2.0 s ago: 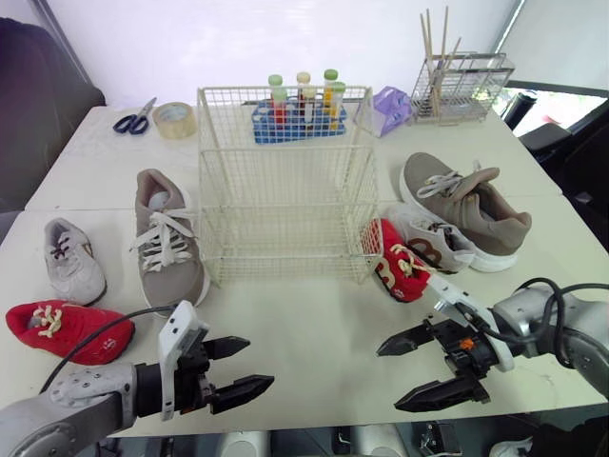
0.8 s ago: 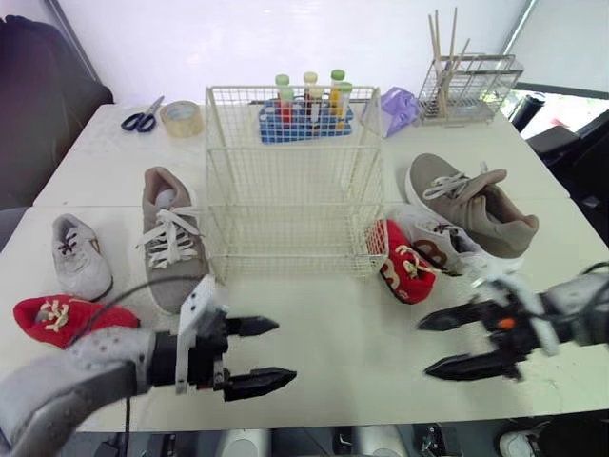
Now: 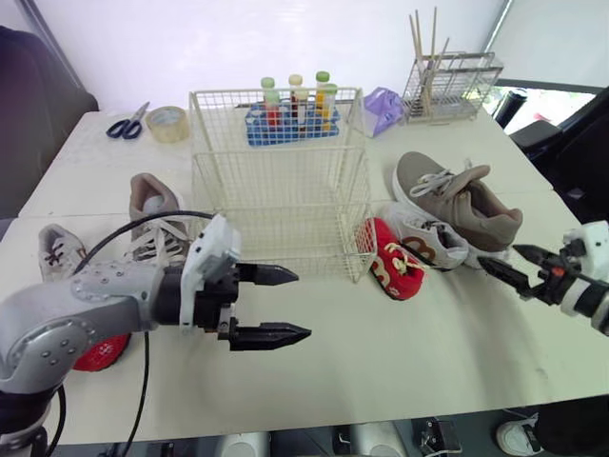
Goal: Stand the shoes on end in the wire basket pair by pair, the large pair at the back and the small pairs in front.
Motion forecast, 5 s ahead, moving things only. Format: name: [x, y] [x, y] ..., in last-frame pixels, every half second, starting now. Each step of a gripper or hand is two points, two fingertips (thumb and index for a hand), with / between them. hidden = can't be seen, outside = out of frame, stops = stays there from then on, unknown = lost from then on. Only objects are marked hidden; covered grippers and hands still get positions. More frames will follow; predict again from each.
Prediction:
large grey sneaker: [456, 208] [451, 206] [442, 199] [421, 169] [397, 132] [370, 141] [340, 221] [309, 300] [316, 284] [326, 270] [336, 257]
large grey sneaker: [165, 248] [162, 249] [155, 254] [152, 255] stops
small white shoe: [69, 268] [66, 270] [57, 278] [54, 280] [53, 282] [53, 282] [53, 282] stops
left gripper: [299, 278]/[312, 332] [296, 279]/[312, 331] [286, 277]/[302, 328] [258, 265]/[273, 311] [225, 251]/[240, 291] [213, 245]/[221, 282] [231, 250]/[225, 290] [249, 255]/[228, 298] [233, 250]/[207, 290] [252, 276]/[230, 312] [271, 301]/[253, 335]
right gripper: [512, 246]/[477, 258] [504, 223]/[471, 230] [496, 212]/[473, 215] [492, 149]/[474, 156] [488, 74]/[474, 86] [468, 49]/[462, 68] [425, 100]/[432, 126] [382, 150]/[401, 185] [384, 183]/[424, 206] [392, 164]/[431, 195] [399, 146]/[437, 184]
hand on the left: outside outside [501, 114]/[490, 123] [507, 123]/[495, 125] [516, 133]/[501, 127] [521, 139]/[504, 129] outside outside outside outside outside
hand on the right: outside outside outside outside outside outside outside [599, 189]/[601, 208] [587, 189]/[589, 208] [582, 195]/[588, 215] [577, 201]/[588, 221]

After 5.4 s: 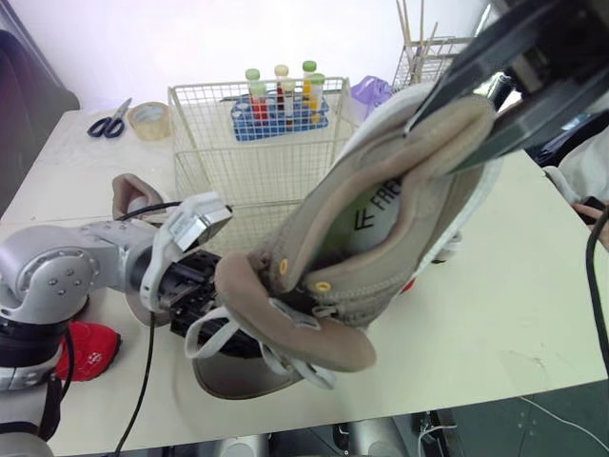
large grey sneaker: [344, 246] [337, 212] [329, 179] [324, 153] [326, 155] [331, 158] [340, 167] [366, 90] [338, 55] [309, 48] [300, 73]
small white shoe: [57, 278] [61, 274] [64, 270] [66, 267] [65, 268] [65, 268] [66, 268] [63, 268] [55, 277] stops
left gripper: [285, 322]/[271, 352] [292, 297]/[282, 323] [299, 272]/[294, 293] [305, 252]/[303, 269] [306, 251]/[304, 268] [307, 249]/[305, 267] [308, 257]/[304, 277] [257, 234]/[270, 282] [217, 220]/[239, 265] [194, 210]/[221, 254] [198, 212]/[225, 255]
right gripper: [404, 131]/[442, 175] [413, 125]/[434, 151] [421, 118]/[426, 127] [422, 119]/[414, 117] [391, 150]/[385, 164] [366, 175]/[362, 201] [366, 185]/[359, 197] [414, 95]/[407, 105] [365, 45]/[358, 61] [327, 29]/[316, 54] [319, 62]/[305, 91]

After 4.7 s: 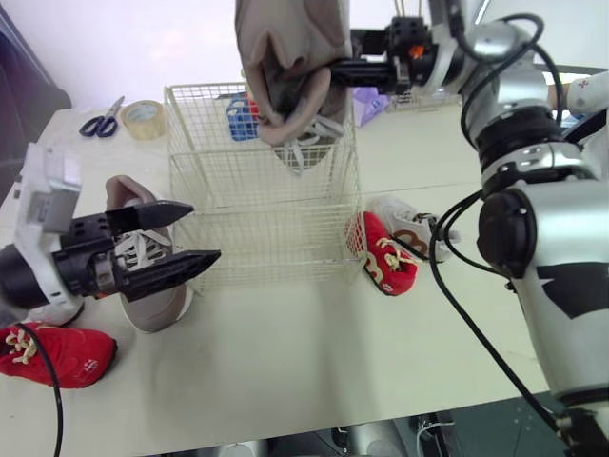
large grey sneaker: [297, 62] [302, 81] [297, 92] [289, 94] [300, 93] [297, 93] [303, 94] [312, 96] [308, 91] [313, 91] [306, 92]
large grey sneaker: [148, 252] [151, 251] [151, 251] [146, 254] [155, 248] [152, 249] [158, 247] [164, 242] [120, 138] [164, 28] [213, 33]
small white shoe: [50, 283] [54, 281] [54, 281] [46, 284] [57, 274] [53, 277] [60, 272] [72, 268] [61, 269] [64, 266] [54, 270]
left gripper: [194, 208]/[222, 253] [201, 214]/[227, 256] [207, 214]/[232, 256] [80, 141]/[113, 157] [64, 219]/[75, 219] [134, 236]/[139, 238] [143, 242]/[148, 244] [146, 241]/[150, 242] [85, 131]/[92, 142] [111, 9]/[123, 20] [170, 12]/[186, 18]
right gripper: [319, 45]/[304, 73] [319, 73]/[305, 103] [347, 46]/[338, 95] [471, 0]/[485, 0] [334, 170]/[382, 248] [313, 216]/[344, 290] [329, 213]/[363, 290] [329, 206]/[363, 281] [372, 132]/[377, 200] [418, 84]/[402, 140] [430, 88]/[412, 141]

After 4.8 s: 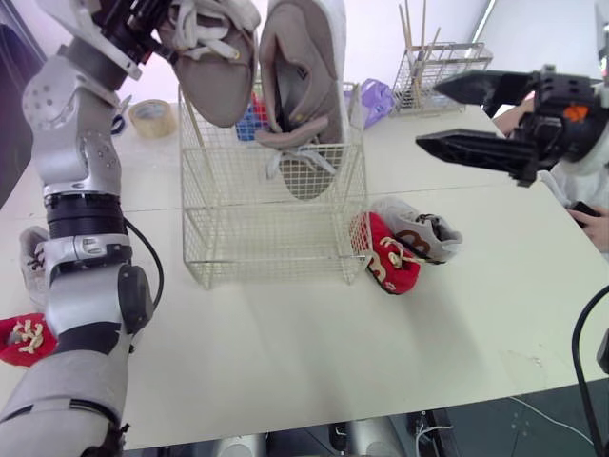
large grey sneaker: [304, 91] [308, 92] [309, 92] [313, 94] [318, 98] [318, 99] [318, 99] [315, 99] [311, 99] [307, 98] [304, 98]
large grey sneaker: [209, 19] [219, 54] [227, 84] [233, 102] [238, 110] [240, 113] [240, 115] [237, 115] [233, 114] [228, 113] [225, 112]
small white shoe: [418, 230] [421, 232] [422, 231] [421, 231] [420, 231] [421, 231] [421, 231] [427, 213] [442, 166] [457, 119] [422, 140]
small white shoe: [52, 271] [57, 268] [59, 268] [56, 269] [59, 271] [64, 271] [66, 271] [64, 273] [61, 275] [57, 278] [55, 280]
left gripper: [166, 0]/[179, 0] [177, 31]/[196, 44] [186, 59]/[207, 79] [167, 89]/[214, 122] [93, 128]/[136, 143] [219, 234]/[246, 277] [288, 294]/[305, 351] [271, 280]/[285, 329] [251, 257]/[264, 300] [231, 235]/[242, 270] [225, 224]/[229, 258]
right gripper: [433, 88]/[415, 140] [425, 89]/[408, 142] [415, 94]/[398, 149] [406, 107]/[391, 158] [395, 113]/[383, 163] [455, 178]/[432, 212] [482, 230]/[451, 250] [473, 225]/[442, 241] [485, 168]/[459, 189] [497, 111]/[475, 136] [451, 114]/[450, 142]

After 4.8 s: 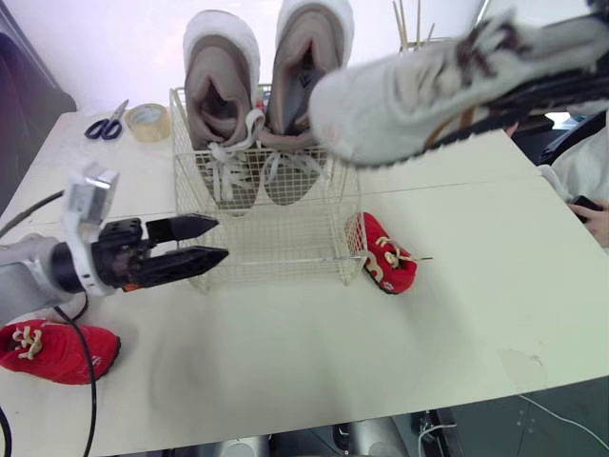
small white shoe: [466, 90] [355, 215] [327, 245] [319, 250] [300, 205] [292, 177] [298, 176] [304, 175] [315, 156] [329, 128] [328, 136]
left gripper: [219, 222]/[229, 252] [234, 228]/[228, 267] [259, 245]/[256, 277] [285, 264]/[292, 286] [281, 236]/[290, 252] [280, 219]/[292, 232] [287, 219]/[298, 231] [294, 219]/[305, 231] [276, 214]/[287, 238] [234, 210]/[247, 242] [208, 211]/[225, 244]
right gripper: [504, 76]/[485, 105] [371, 170]/[397, 198] [329, 199]/[367, 219] [310, 211]/[353, 223] [378, 157]/[390, 163] [403, 133]/[396, 138] [365, 155]/[357, 166] [326, 176]/[318, 193] [335, 167]/[326, 183] [349, 134]/[340, 154] [346, 134]/[339, 156]
hand on the left: [506, 134]/[495, 128] outside outside [504, 134]/[493, 127] [506, 135]/[493, 128] [506, 135]/[494, 129] [506, 134]/[495, 129] [506, 133]/[496, 129] outside outside [495, 129]/[485, 122]
hand on the right: [568, 205]/[583, 225] [569, 205]/[584, 226] [569, 205]/[583, 225] [568, 205]/[582, 224] [571, 207]/[584, 226] [573, 208]/[585, 228] outside outside outside [581, 215]/[584, 232] [580, 215]/[584, 233]

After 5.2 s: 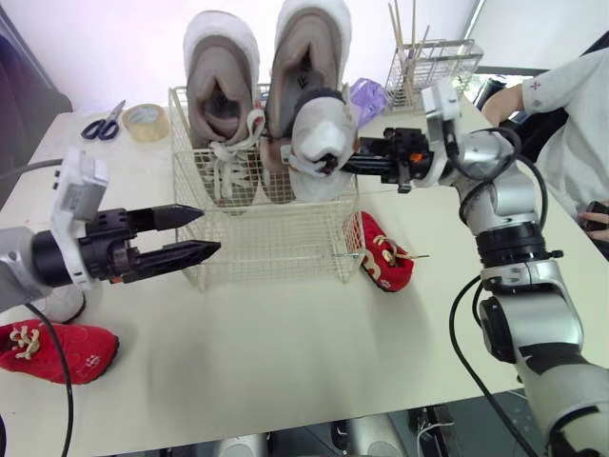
small white shoe: [323, 148] [340, 135] [332, 148] [322, 151] [309, 181] [297, 183] [296, 183] [295, 184] [294, 185] [293, 186] [299, 186]
small white shoe: [52, 280] [52, 280] [52, 280] [50, 281] [52, 279] [53, 279] [51, 280] [50, 280] [50, 280] [50, 281] [65, 276]
left gripper: [205, 212]/[222, 245] [208, 217]/[225, 248] [212, 217]/[228, 247] [213, 217]/[231, 247] [215, 218]/[232, 247] [220, 218]/[236, 247] [167, 184]/[188, 209] [124, 191]/[143, 212] [87, 226]/[102, 240] [51, 261]/[60, 269] [56, 269]/[63, 274]
right gripper: [342, 144]/[334, 165] [361, 133]/[353, 156] [352, 144]/[344, 166] [343, 145]/[335, 167] [323, 157]/[321, 197] [339, 144]/[334, 197] [355, 106]/[361, 162] [351, 114]/[363, 173] [333, 151]/[350, 213] [316, 189]/[337, 253] [311, 189]/[330, 252]

